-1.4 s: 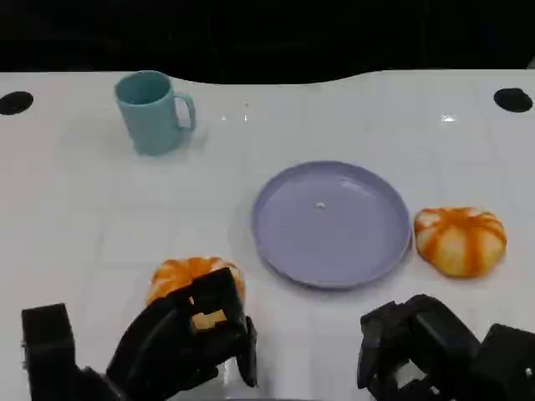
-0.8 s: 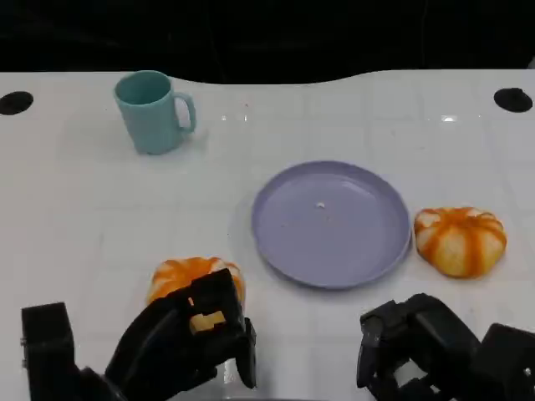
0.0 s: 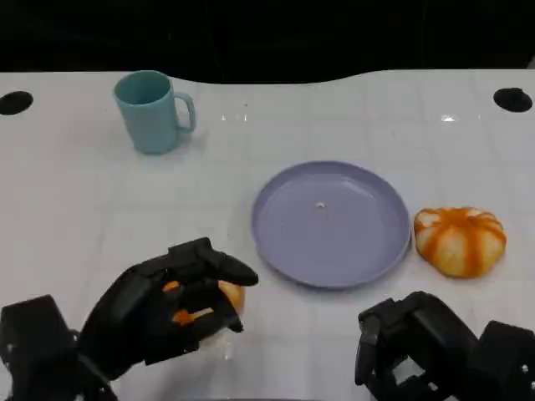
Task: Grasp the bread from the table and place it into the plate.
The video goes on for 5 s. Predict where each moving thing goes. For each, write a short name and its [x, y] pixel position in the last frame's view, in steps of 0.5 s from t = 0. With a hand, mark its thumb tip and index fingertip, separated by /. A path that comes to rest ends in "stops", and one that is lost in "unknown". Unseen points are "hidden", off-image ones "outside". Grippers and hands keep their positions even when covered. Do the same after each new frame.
orange-striped bread bun: [196, 298] [196, 298] [196, 298] [196, 298] [196, 298] [197, 292] [203, 278] [206, 257] [223, 218] [250, 192] [288, 195]
left robot hand: [239, 329]/[256, 280] [226, 320]/[244, 226] [202, 336]/[232, 228] [201, 337]/[230, 236] [194, 334]/[227, 257] [192, 324]/[224, 259] [205, 311]/[226, 253] [211, 296]/[227, 242] [226, 262]/[240, 206] [251, 239]/[265, 182] [285, 240]/[303, 183]
right robot hand: [359, 383]/[369, 348] [357, 380]/[368, 346] [357, 381]/[367, 346] [358, 383]/[368, 348] [358, 385]/[368, 350] [357, 387]/[367, 352] [357, 388]/[367, 353] [358, 388]/[368, 353] [358, 389]/[368, 354] [357, 391]/[367, 356] [356, 395]/[366, 359]

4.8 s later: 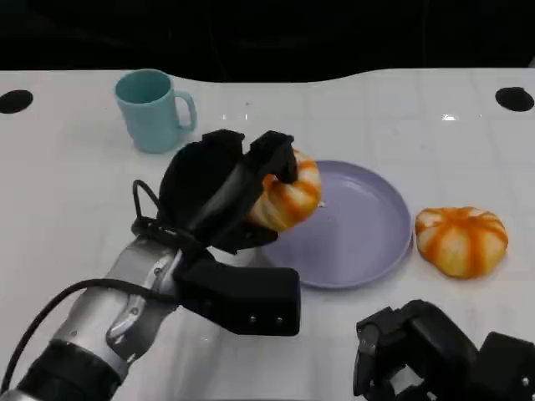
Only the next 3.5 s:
orange-striped bread bun: [278, 190] [304, 204] [326, 216] [318, 234] [314, 242] stops
left robot hand: [276, 236]/[291, 179] [298, 245]/[320, 189] [317, 253]/[349, 191] [317, 250]/[348, 174] [316, 245]/[337, 171] [298, 254]/[310, 213] [270, 305]/[272, 273] [248, 365]/[241, 317]

